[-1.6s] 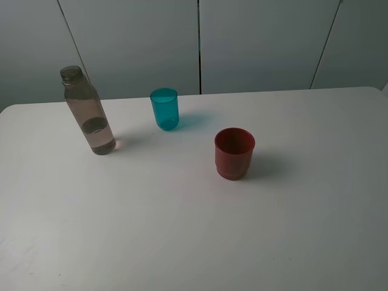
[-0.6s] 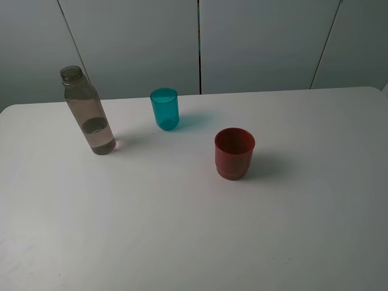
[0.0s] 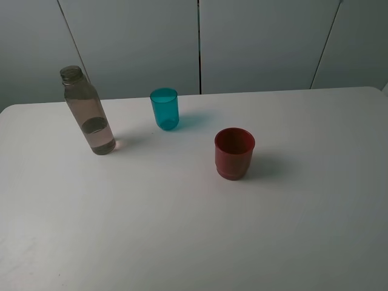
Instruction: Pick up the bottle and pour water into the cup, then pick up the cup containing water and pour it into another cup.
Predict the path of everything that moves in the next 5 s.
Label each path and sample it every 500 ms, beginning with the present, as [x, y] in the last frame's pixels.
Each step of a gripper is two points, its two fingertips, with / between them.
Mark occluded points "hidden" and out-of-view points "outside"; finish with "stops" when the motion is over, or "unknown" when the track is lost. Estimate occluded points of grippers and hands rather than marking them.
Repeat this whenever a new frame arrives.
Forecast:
translucent gray bottle: [89, 112] [89, 112] [89, 112] [89, 112] [89, 112] [89, 112] [92, 110] [95, 108] [96, 108] [97, 99] [102, 99]
black robot gripper: outside outside [57, 96]/[12, 97] [80, 96]/[39, 95] [97, 99]/[59, 96] [109, 107]/[72, 104] [116, 110]/[81, 106] [115, 109]/[83, 105] [116, 109]/[84, 105] [117, 104]/[86, 96] [119, 109]/[92, 93]

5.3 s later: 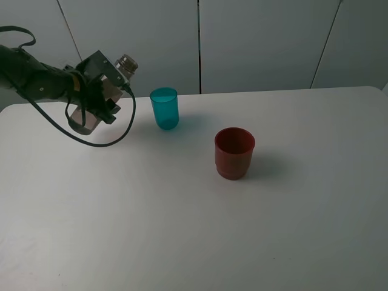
translucent gray bottle: [102, 96] [111, 88] [116, 88] [117, 86] [117, 83] [120, 84] [121, 78] [121, 78] [121, 77] [122, 76] [122, 73]
black robot gripper: [119, 109]/[95, 89] [126, 101]/[103, 80] [130, 101]/[110, 78] [130, 100]/[113, 74] [127, 98]/[114, 71] [126, 99]/[120, 71] [124, 95]/[124, 65] [124, 95]/[125, 65] [123, 94]/[125, 64] [123, 92]/[126, 63] [122, 90]/[128, 62]

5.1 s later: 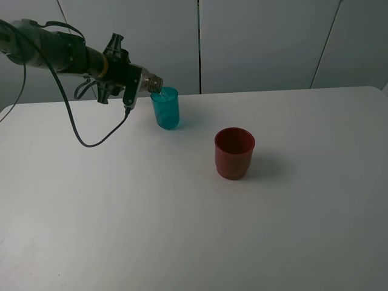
translucent gray bottle: [122, 73] [121, 68] [121, 63] [122, 58] [121, 57] [123, 57] [124, 53] [125, 46] [127, 37] [106, 55] [84, 72]
black robot gripper: [121, 90]/[128, 61] [119, 85]/[128, 57] [118, 80]/[129, 52] [118, 75]/[130, 47] [117, 73]/[131, 47] [117, 73]/[134, 47] [118, 69]/[134, 42] [129, 61]/[128, 36] [142, 53]/[119, 28] [124, 67]/[97, 49] [106, 81]/[75, 70]

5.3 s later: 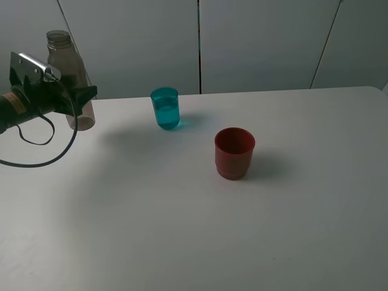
translucent gray bottle: [72, 82] [78, 103] [79, 105] [77, 105] [75, 105] stops
black robot gripper: [96, 89]/[63, 81] [101, 107]/[69, 99] [102, 108]/[70, 100] [103, 109]/[68, 99] [92, 80]/[54, 70] [72, 29]/[33, 18] [97, 4]/[52, 1] [149, 32]/[96, 26] [171, 69]/[123, 63] [177, 100]/[139, 97] [180, 104]/[146, 101]

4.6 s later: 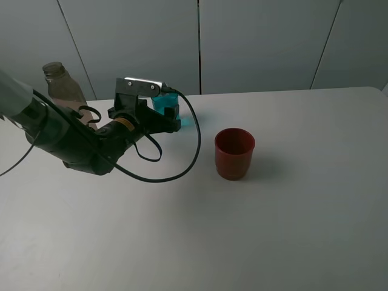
translucent teal cup: [166, 109] [166, 109] [166, 108] [168, 107] [171, 105] stops
black robot gripper: [178, 106]/[142, 103] [181, 103]/[147, 100] [181, 111]/[149, 107] [188, 109]/[156, 104] [192, 109]/[160, 103] [192, 106]/[161, 101] [191, 103]/[161, 99] stops

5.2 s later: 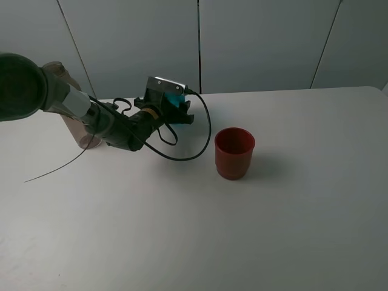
translucent teal cup: [173, 104] [180, 102] [183, 88] [188, 88] [194, 97] [200, 105] [208, 107] [214, 109] [212, 108] stops
black robot gripper: [190, 101]/[163, 96] [198, 104]/[170, 94] [201, 100]/[175, 79] [204, 105]/[181, 77] [205, 117]/[189, 84] [208, 127]/[197, 89] [215, 128]/[206, 90] [220, 129]/[213, 91] [213, 129]/[214, 90] [210, 128]/[213, 89] [208, 127]/[215, 89]

